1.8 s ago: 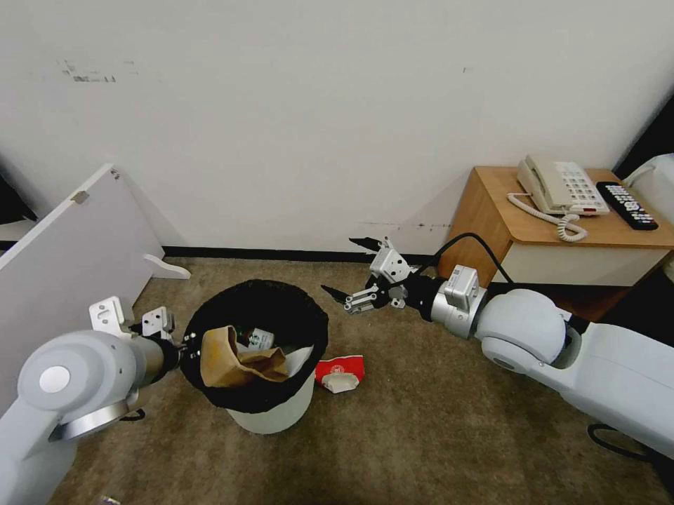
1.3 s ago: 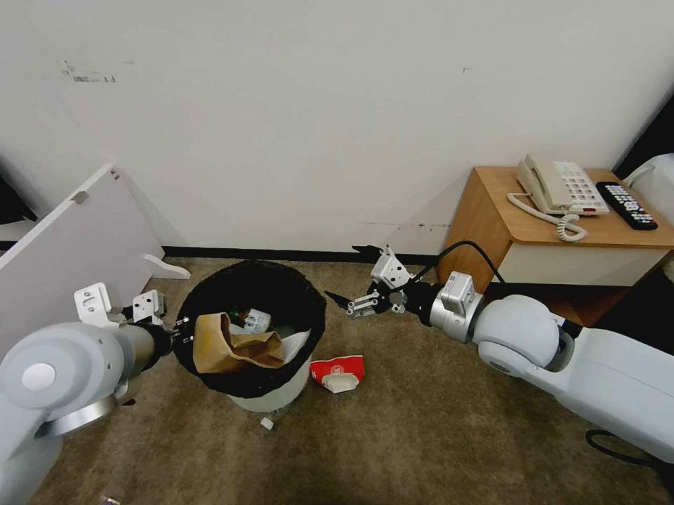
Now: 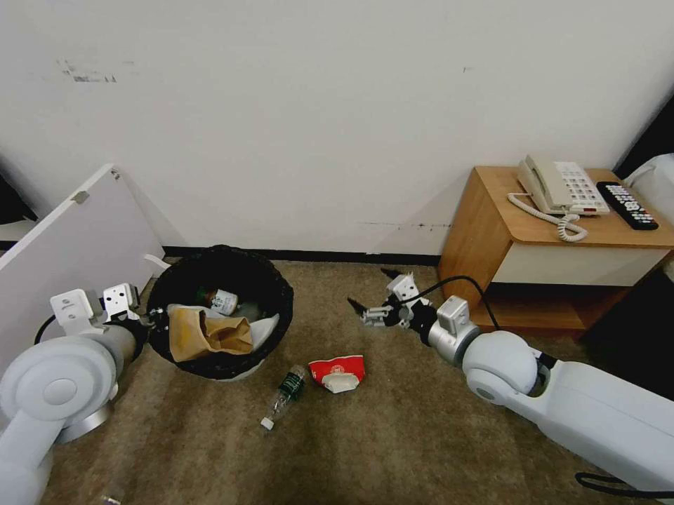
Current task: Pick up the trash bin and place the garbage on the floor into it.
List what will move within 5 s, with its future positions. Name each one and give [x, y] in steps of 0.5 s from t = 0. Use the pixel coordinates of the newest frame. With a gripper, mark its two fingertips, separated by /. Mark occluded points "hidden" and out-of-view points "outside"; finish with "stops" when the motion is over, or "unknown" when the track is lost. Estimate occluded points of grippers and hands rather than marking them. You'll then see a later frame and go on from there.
robot's right gripper: [388, 261]/[352, 289] [371, 280]/[339, 308] [380, 268]/[346, 294] [385, 265]/[350, 291] [369, 295]/[339, 324] [341, 320]/[313, 345] [335, 340]/[308, 361] [346, 342]/[322, 363] [355, 343]/[333, 366] [357, 347]/[339, 372] [362, 352]/[344, 377]

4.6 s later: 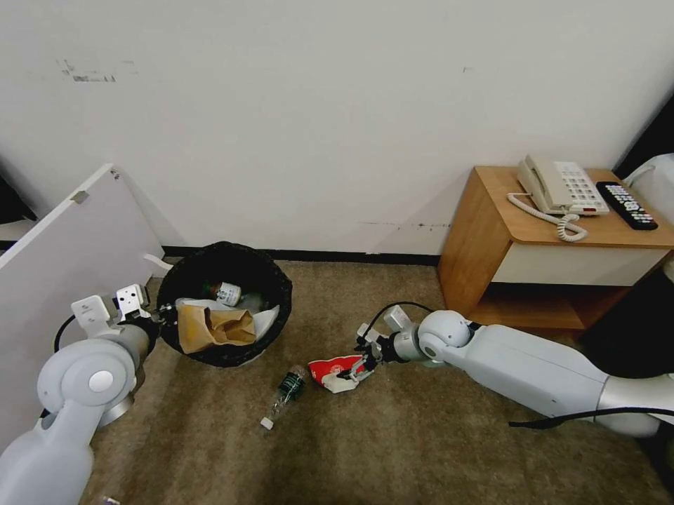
red and white paper bag: [338, 372] [338, 372] [338, 372] [338, 373] [337, 374] [336, 378] [334, 382] stops
robot's right gripper: [357, 349]/[339, 375] [363, 353]/[346, 378] [374, 352]/[357, 376] [360, 348]/[343, 371] [345, 348]/[328, 373] [339, 358]/[322, 383] [336, 363]/[319, 388] [333, 357]/[316, 383] [323, 355]/[307, 384] [314, 373]/[296, 403] [324, 380]/[306, 410]

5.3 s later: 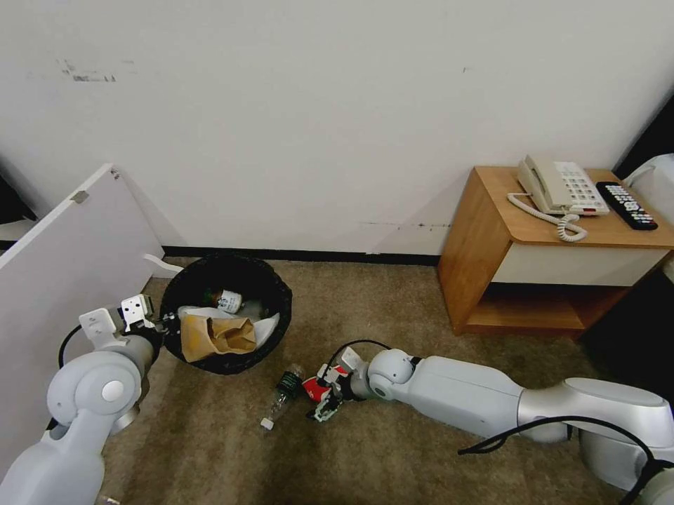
trash bin with black liner: [226, 312] [229, 312] [228, 312] [228, 311] [232, 315] [238, 320] [243, 325] [253, 327] [263, 328] [271, 322] [266, 318]
red and white paper bag: [330, 383] [336, 385] [340, 386] [344, 388] [350, 376] [357, 353] [364, 331] [357, 296] [345, 259] [271, 257] [250, 266]
robot's left gripper: [175, 313]/[175, 313] [178, 314]/[178, 314] [178, 313]/[179, 313] [177, 313]/[178, 313] [177, 314]/[178, 313] [186, 322]/[186, 322] [192, 323]/[193, 323] [198, 327]/[198, 327] [215, 326]/[215, 326] [225, 317]/[225, 317] [218, 309]/[219, 309]
robot's right gripper: [326, 384]/[307, 413] [338, 391]/[319, 420] [351, 391]/[333, 419] [348, 394]/[339, 408] [344, 399]/[344, 399] [350, 378]/[350, 378] [359, 343]/[359, 343] [355, 306]/[355, 306] [334, 265]/[334, 265] [253, 259]/[253, 259] [231, 266]/[231, 266]

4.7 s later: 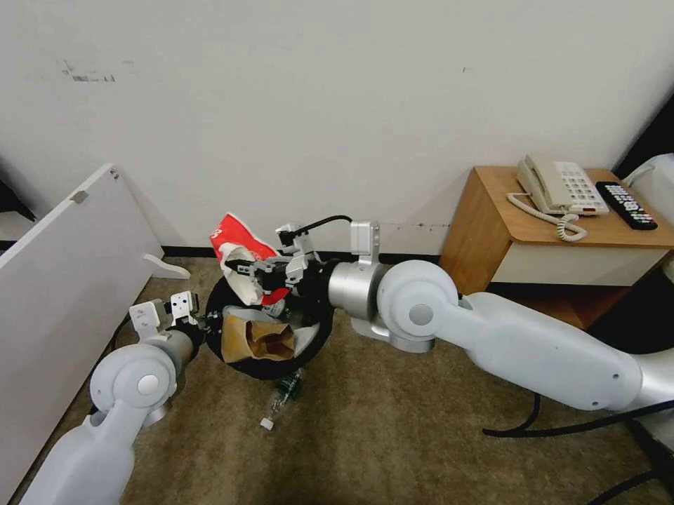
trash bin with black liner: [269, 319] [265, 318] [271, 324] [278, 321] [276, 317] [278, 316] stops
red and white paper bag: [249, 262] [253, 269] [264, 271] [265, 286] [266, 301] [269, 304] [273, 301] [273, 300] [271, 301] [274, 300] [280, 295]
robot's left gripper: [221, 312]/[222, 312] [215, 308]/[215, 308] [220, 311]/[221, 311] [228, 308]/[229, 308] stops
robot's right gripper: [234, 261]/[234, 261] [235, 270]/[235, 270] [250, 272]/[250, 272] [252, 290]/[252, 290] [254, 308]/[254, 308] [258, 310]/[258, 310] [264, 307]/[264, 308] [266, 311]/[266, 311] [263, 313]/[262, 314] [269, 305]/[249, 317] [279, 297]/[243, 317]

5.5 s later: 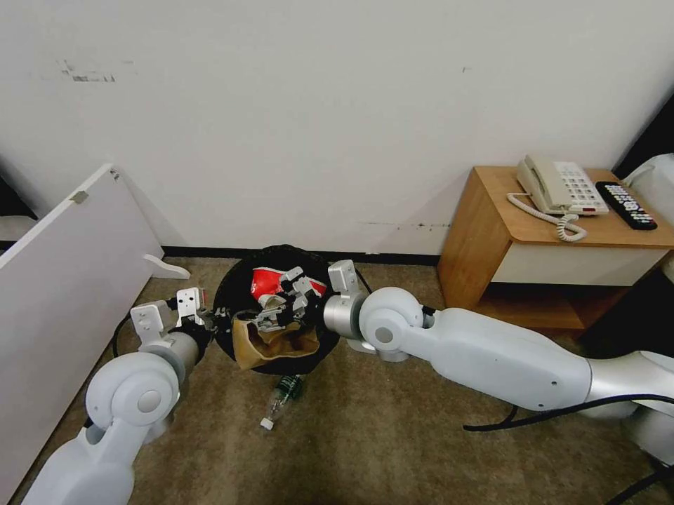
trash bin with black liner: [279, 310] [278, 316] [277, 316] [275, 317] [272, 320] [264, 318] [253, 316] [230, 321] [218, 325] stops
red and white paper bag: [286, 290] [282, 309] [284, 307] [282, 311] [279, 313] [271, 312] [260, 310] [239, 311] [226, 314] stops
robot's left gripper: [230, 306]/[230, 306] [228, 305]/[228, 305] [227, 306]/[227, 306] [225, 308]/[225, 308] [224, 312]/[225, 312] [217, 315]/[217, 315] [202, 307]/[203, 306] [178, 314]/[178, 314] [157, 316]/[158, 316] [159, 316]/[159, 316] [154, 320]/[155, 320]
robot's right gripper: [277, 294]/[241, 314] [281, 293]/[245, 313] [287, 294]/[252, 314] [290, 293]/[255, 312] [294, 287]/[258, 306] [310, 255]/[271, 276] [352, 227]/[308, 241] [418, 202]/[371, 215] [430, 217]/[383, 229] [441, 221]/[394, 231] [442, 225]/[394, 235]

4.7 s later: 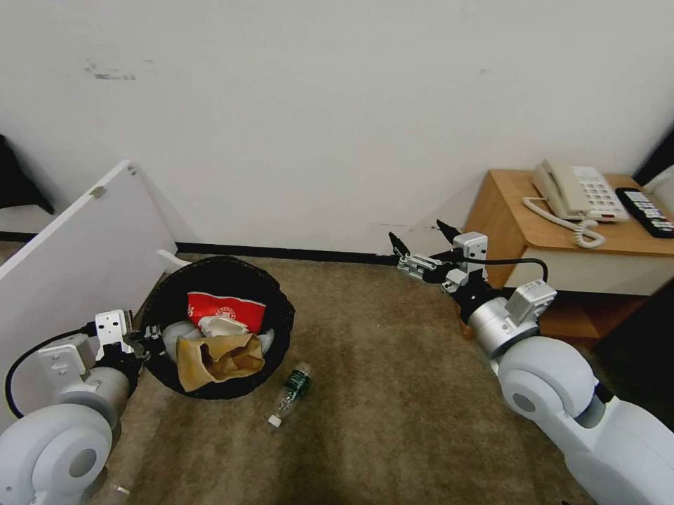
trash bin with black liner: [217, 327] [214, 327] [212, 327] [213, 328] [212, 327] [214, 327] [214, 326] [201, 320] [186, 316] [190, 316] [194, 316]
red and white paper bag: [225, 316] [222, 316] [219, 316] [221, 316] [219, 316] [221, 316] [220, 315] [208, 311] [193, 309] [197, 310] [201, 310]
robot's left gripper: [158, 319]/[159, 318] [152, 320]/[153, 320] [152, 320]/[153, 320] [154, 321]/[154, 321] [153, 320]/[154, 320] [158, 319]/[158, 319] [157, 320]/[158, 320] [142, 313]/[142, 313] [129, 314]/[129, 314] [132, 314]/[132, 314] [136, 313]/[136, 313]
robot's right gripper: [441, 223]/[394, 234] [441, 226]/[393, 236] [438, 232]/[391, 243] [437, 236]/[390, 247] [434, 238]/[388, 249] [428, 242]/[383, 253] [420, 250]/[376, 263] [353, 296]/[312, 301] [303, 324]/[263, 314] [295, 371]/[257, 350] [320, 386]/[285, 364]

